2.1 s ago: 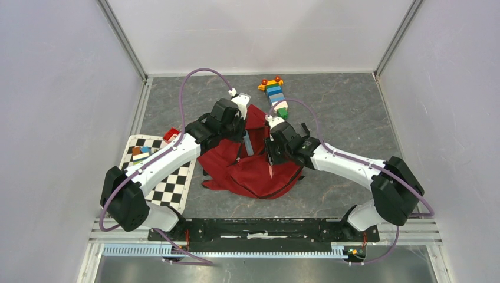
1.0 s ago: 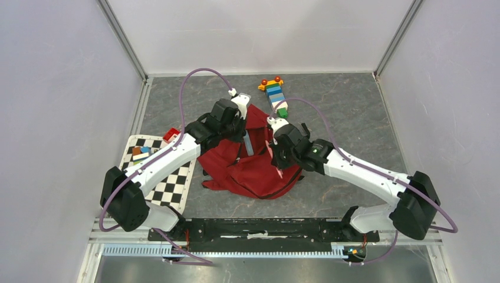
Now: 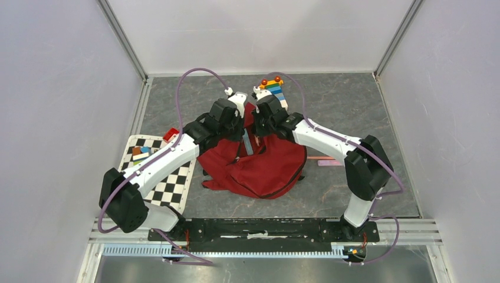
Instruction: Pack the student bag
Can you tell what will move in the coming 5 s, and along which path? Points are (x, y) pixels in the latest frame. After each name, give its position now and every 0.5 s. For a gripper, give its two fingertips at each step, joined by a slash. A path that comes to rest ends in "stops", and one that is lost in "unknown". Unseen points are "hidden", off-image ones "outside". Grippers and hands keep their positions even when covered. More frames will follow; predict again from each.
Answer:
robot's right gripper: (255, 130)/(255, 130) (250, 130)/(258, 128) (258, 135)/(270, 130) (317, 151)/(338, 152) (324, 161)/(343, 168) (320, 159)/(338, 168) (324, 158)/(339, 163) (326, 162)/(340, 166) (326, 156)/(334, 158) (332, 159)/(337, 160) (321, 157)/(325, 157)

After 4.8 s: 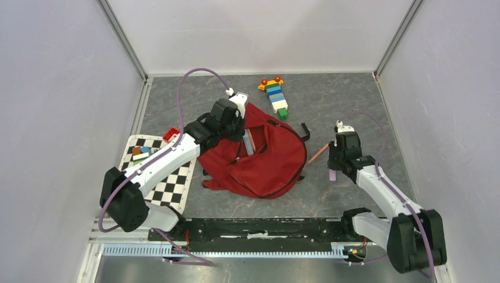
pink highlighter: (332, 169) (295, 151) (268, 145) (260, 142) (258, 139) stops
robot's right gripper: (330, 163)/(334, 163) (283, 144)/(287, 143) (263, 146)/(266, 145) (254, 132)/(258, 131) (253, 131)/(257, 130) (253, 131)/(262, 128) (279, 126)/(290, 123) (322, 149)/(336, 152) (318, 154)/(333, 158) (313, 147)/(329, 152) (310, 138)/(326, 143)

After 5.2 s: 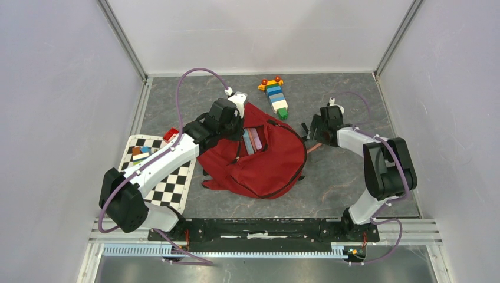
orange pen: (319, 145) (318, 145) (318, 146) (314, 145) (284, 136) (260, 146) (252, 141) (252, 141) (253, 144) hidden hidden
robot's left gripper: (243, 132)/(243, 132) (243, 132)/(243, 132) (243, 132)/(243, 132) (243, 132)/(243, 132) (244, 132)/(244, 132) (243, 132)/(243, 132) (243, 132)/(243, 132) (243, 131)/(243, 131) (241, 132)/(253, 137) (212, 136)/(234, 137) (208, 153)/(225, 147)
robot's right gripper: (311, 137)/(327, 142) (314, 142)/(321, 143) (314, 143)/(316, 143) (316, 136)/(317, 136) (279, 133)/(280, 133) (257, 143)/(258, 142) (247, 127)/(248, 127) (245, 130)/(250, 129) (258, 131)/(272, 126) (255, 143)/(268, 129) (220, 176)/(222, 161)

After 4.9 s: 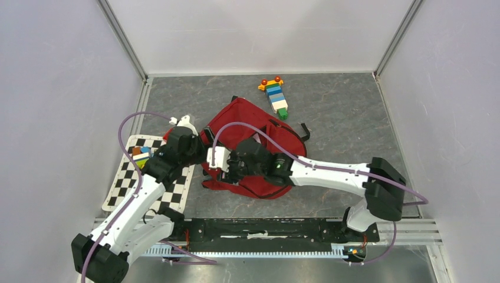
robot's left gripper: (207, 153)/(225, 147) (212, 155)/(225, 148) (215, 156)/(227, 150) (218, 156)/(225, 151) (220, 153)/(220, 153) (217, 152)/(219, 151) (217, 151)/(231, 154) (229, 153)/(244, 162) (234, 155)/(240, 158) (235, 157)/(237, 158) (235, 160)/(235, 160)
robot's right gripper: (220, 175)/(222, 160) (229, 170)/(230, 163) (233, 164)/(233, 164) (233, 161)/(233, 161) (236, 155)/(236, 155) (241, 148)/(241, 148) (237, 147)/(237, 147) (240, 146)/(240, 146) (239, 146)/(239, 146) (241, 143)/(241, 143) (251, 134)/(251, 134)

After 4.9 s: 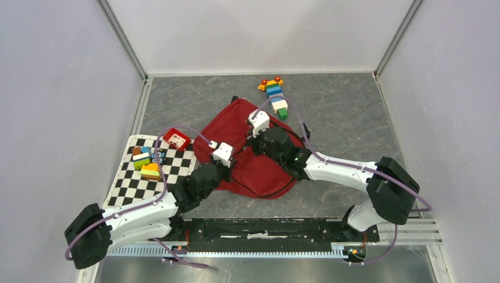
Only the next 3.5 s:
robot's left gripper: (235, 159)/(235, 160) (232, 163)/(232, 163) (230, 164)/(230, 164) (228, 164)/(231, 165) (212, 153)/(233, 158) (177, 131)/(199, 125) (156, 136)/(181, 130) (158, 141)/(182, 135)
robot's right gripper: (248, 137)/(248, 137) (262, 126)/(262, 126) (272, 121)/(272, 121) (272, 123)/(273, 122) (279, 119)/(298, 108) (331, 119)/(354, 118) (342, 126)/(368, 127) (344, 124)/(370, 125)

